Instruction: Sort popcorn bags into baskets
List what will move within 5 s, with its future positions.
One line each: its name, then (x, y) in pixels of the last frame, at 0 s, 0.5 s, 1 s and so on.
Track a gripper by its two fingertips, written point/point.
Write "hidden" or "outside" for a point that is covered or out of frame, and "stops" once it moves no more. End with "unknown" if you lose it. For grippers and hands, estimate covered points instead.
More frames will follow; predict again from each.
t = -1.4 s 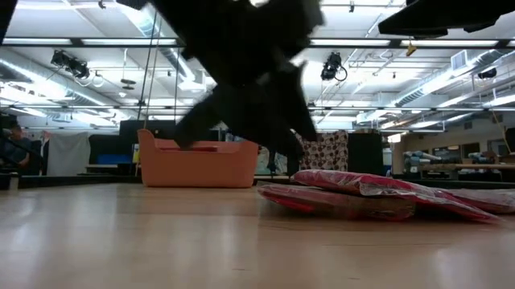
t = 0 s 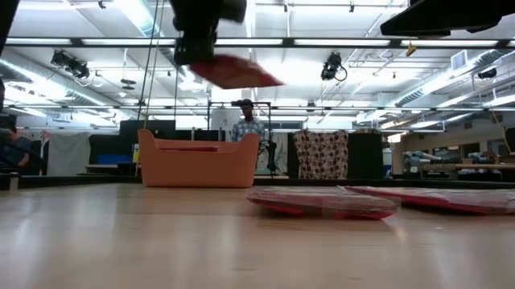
red popcorn bag: (236, 72) (222, 103) (209, 134) hidden hidden hidden hidden hidden hidden hidden hidden
red popcorn bag: (323, 203) (323, 203) (323, 203) (323, 203) (334, 204) (371, 197) (303, 79) (260, 109) (218, 138) (201, 149) (201, 149)
robot's left gripper: (211, 64)/(211, 64) (176, 117)/(177, 119) (230, 127)/(228, 130) (261, 152)/(245, 168) (284, 185)/(266, 204) (286, 200)/(285, 201) (267, 69)/(267, 69) (212, 90)/(212, 90) (202, 125)/(204, 128) (254, 99)/(256, 99) (254, 88)/(257, 86)
robot's right gripper: (392, 29)/(383, 32) (393, 29)/(384, 33) (394, 32)/(384, 35) (393, 26)/(383, 30) (394, 24)/(384, 28) (394, 24)/(384, 28) (395, 26)/(385, 30) (394, 23)/(384, 28) (395, 27)/(384, 31) (425, 92)/(411, 96) (457, 158)/(441, 154)

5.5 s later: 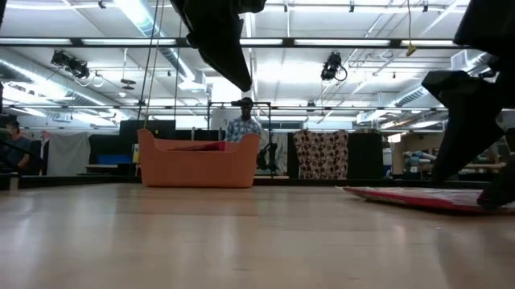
red popcorn bag: (436, 200) (435, 198) (436, 181) (428, 144) (398, 119) (323, 86) (225, 75) (195, 128) (191, 145) stops
red popcorn bag: hidden hidden (492, 197) (492, 197) (492, 197) (492, 197) (492, 197) (492, 197) (492, 197) (435, 196) (267, 194)
robot's left gripper: (249, 89)/(252, 86) (247, 90)/(249, 88) (283, 87)/(278, 83) (342, 128)/(345, 146) (352, 139)/(357, 147) (285, 124)/(285, 126) (203, 79)/(204, 81) (177, 127)/(178, 132) (211, 99)/(213, 108) (196, 104)/(194, 111) (222, 145)/(224, 149)
robot's right gripper: (485, 204)/(438, 180) (457, 222)/(427, 200) (440, 187)/(438, 187) (429, 100)/(428, 100) (385, 20)/(384, 20) (399, 40)/(388, 45) (394, 54)/(385, 58) (426, 85)/(411, 88) outside (506, 201)/(491, 194) (371, 119)/(364, 118)

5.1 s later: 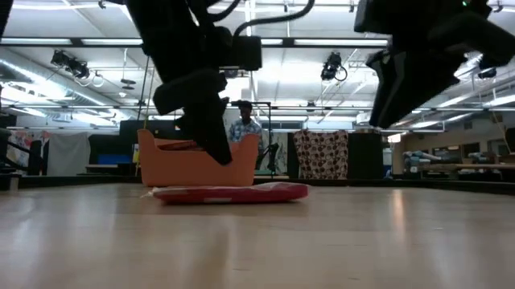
red popcorn bag: (229, 193) (229, 193) (229, 193) (230, 179) (232, 142) (233, 106) (224, 106) (206, 129) (196, 144) (195, 143) (192, 141)
robot's left gripper: (228, 156)/(229, 163) (220, 145)/(220, 156) (192, 156)/(191, 169) (175, 190)/(170, 209) (182, 167)/(181, 168) (225, 69)/(225, 69) (179, 113)/(179, 113) (179, 125)/(180, 131) (190, 112)/(194, 115) (190, 151)/(194, 154) (202, 101)/(205, 101)
robot's right gripper: (382, 127)/(373, 125) (400, 144)/(390, 141) (390, 137)/(381, 135) (388, 136)/(379, 134) (397, 133)/(386, 131) (395, 130)/(385, 128) (406, 127)/(394, 124) (409, 131)/(398, 128) (392, 114)/(381, 112) (391, 114)/(379, 111) (396, 110)/(386, 109)

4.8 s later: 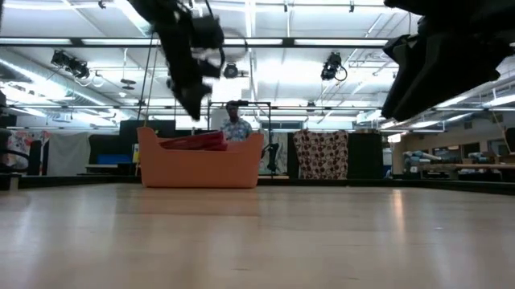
robot's left gripper: (196, 122)/(199, 125) (187, 98)/(189, 96) (164, 89)/(164, 85) (147, 79)/(146, 73) (139, 76)/(136, 71) (137, 66)/(136, 64) (135, 83)/(133, 80) stops
robot's right gripper: (396, 118)/(384, 116) (397, 114)/(391, 115) (403, 92)/(399, 95) (412, 72)/(409, 76) (422, 54)/(417, 58) (415, 51)/(412, 54) (407, 53)/(405, 56) stops

